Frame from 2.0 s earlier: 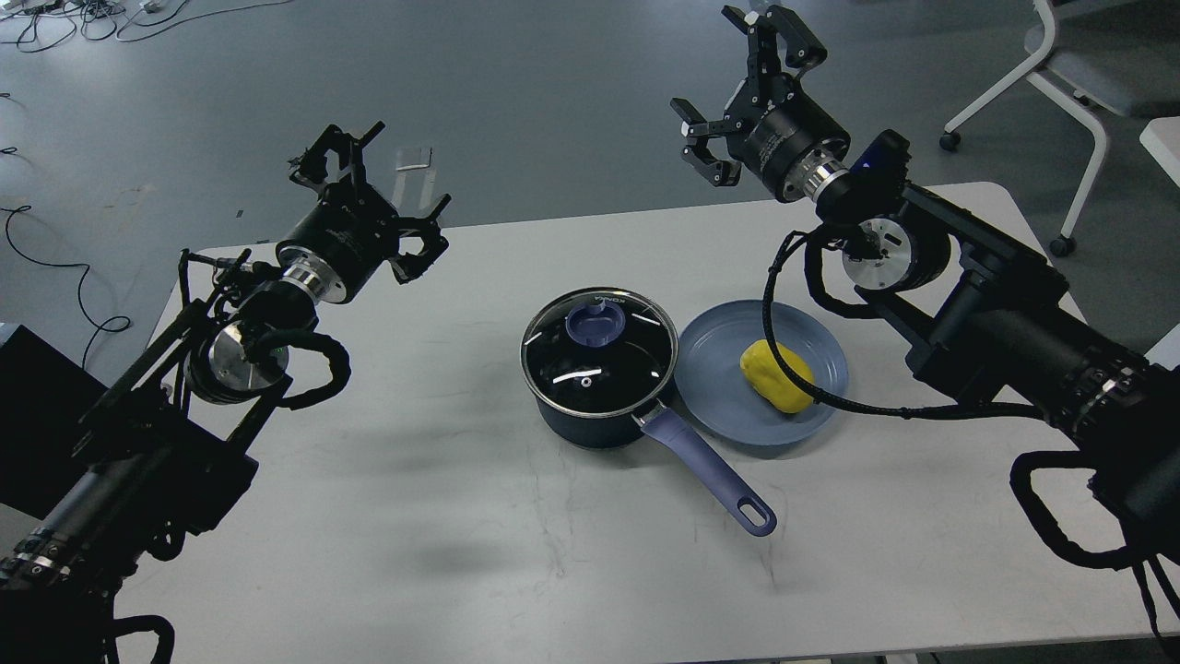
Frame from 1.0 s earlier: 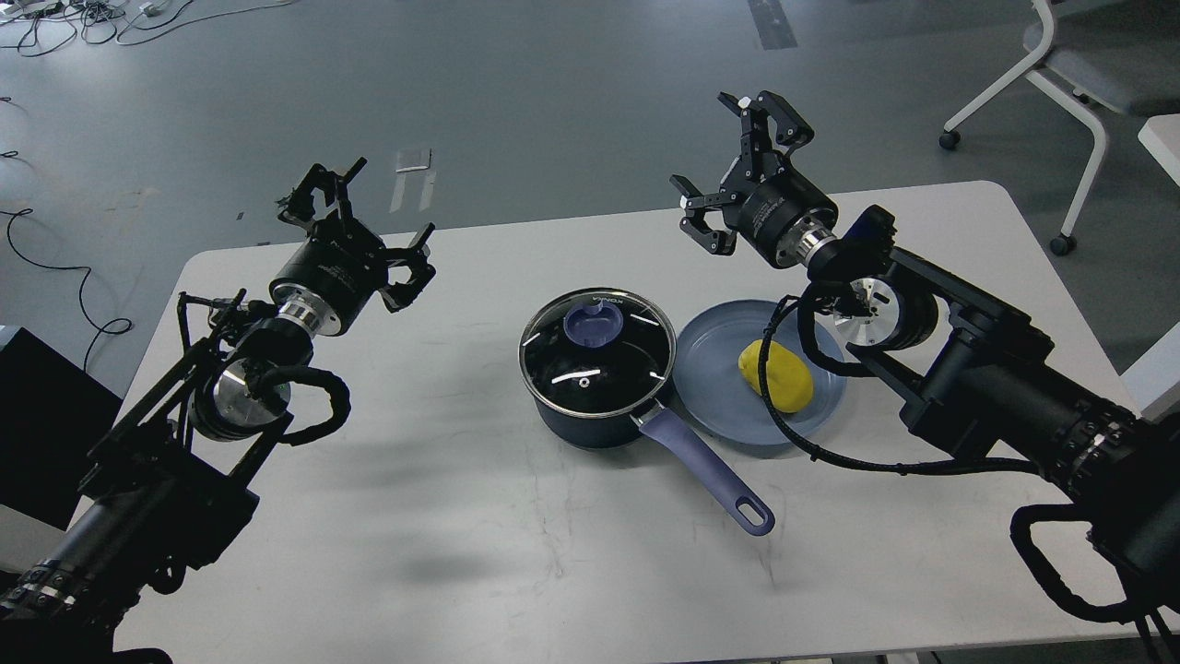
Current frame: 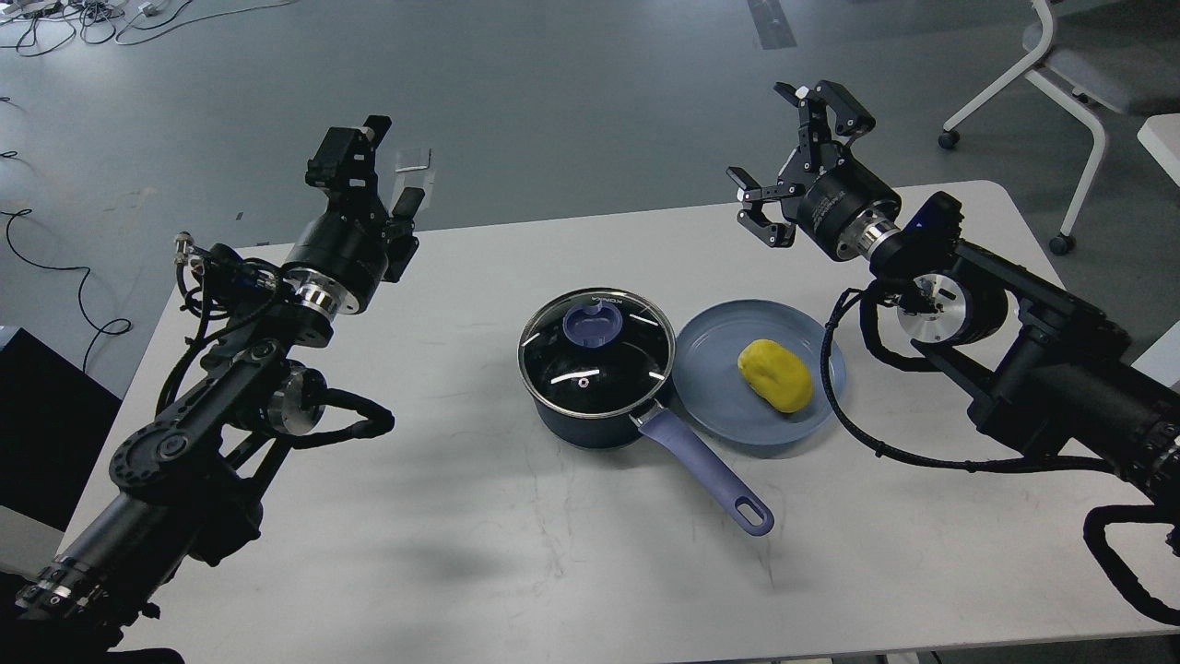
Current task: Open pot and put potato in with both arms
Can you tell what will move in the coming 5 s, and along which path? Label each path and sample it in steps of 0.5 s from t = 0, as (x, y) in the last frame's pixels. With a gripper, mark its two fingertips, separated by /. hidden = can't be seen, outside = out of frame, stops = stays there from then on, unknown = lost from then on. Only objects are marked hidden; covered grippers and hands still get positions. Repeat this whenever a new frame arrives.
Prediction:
glass lid with blue knob: (596, 350) (596, 350) (596, 350) (596, 350) (596, 350) (596, 350) (596, 349) (604, 350) (592, 290) (499, 292) (437, 349)
robot's left gripper: (384, 107)/(415, 173) (574, 159)/(518, 146) (681, 292)/(631, 227) (666, 334)/(621, 270) (646, 353)/(602, 293) (637, 357)/(595, 303) (624, 341)/(596, 309) (631, 342)/(606, 312) (621, 278)/(594, 248) (470, 283)/(449, 261) (436, 350)/(413, 330)
robot's right gripper: (776, 85)/(729, 162) (817, 95)/(770, 170) (837, 92)/(789, 167) (838, 94)/(790, 169) stops

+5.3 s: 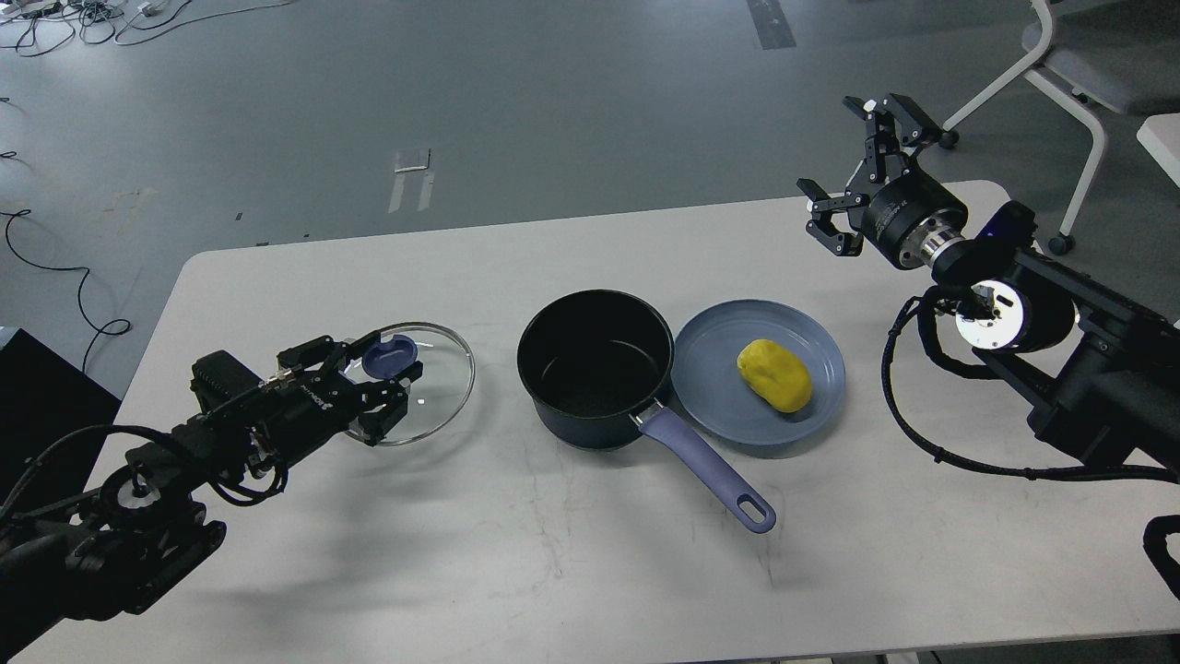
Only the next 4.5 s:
glass lid with blue knob: (402, 382) (425, 399) (435, 409) stops
yellow potato: (776, 374) (776, 374) (776, 374) (776, 374) (776, 374) (776, 374) (765, 376) (745, 371) (683, 362) (621, 353)
robot's left gripper: (423, 363)/(399, 346) (448, 387)/(420, 366) (460, 405)/(415, 374) (452, 317)/(399, 302) (398, 90)/(384, 140) (390, 71)/(409, 150) (388, 105)/(406, 180) (377, 115)/(395, 188) (379, 118)/(397, 192) (384, 121)/(403, 194)
robot's right gripper: (844, 99)/(799, 175) (845, 102)/(800, 177) (848, 108)/(804, 183) (846, 98)/(805, 175) (761, 172)/(784, 221) (750, 340)/(794, 320) (746, 375)/(771, 360) (718, 343)/(735, 330) (590, 255)/(609, 238) (587, 312)/(634, 283)

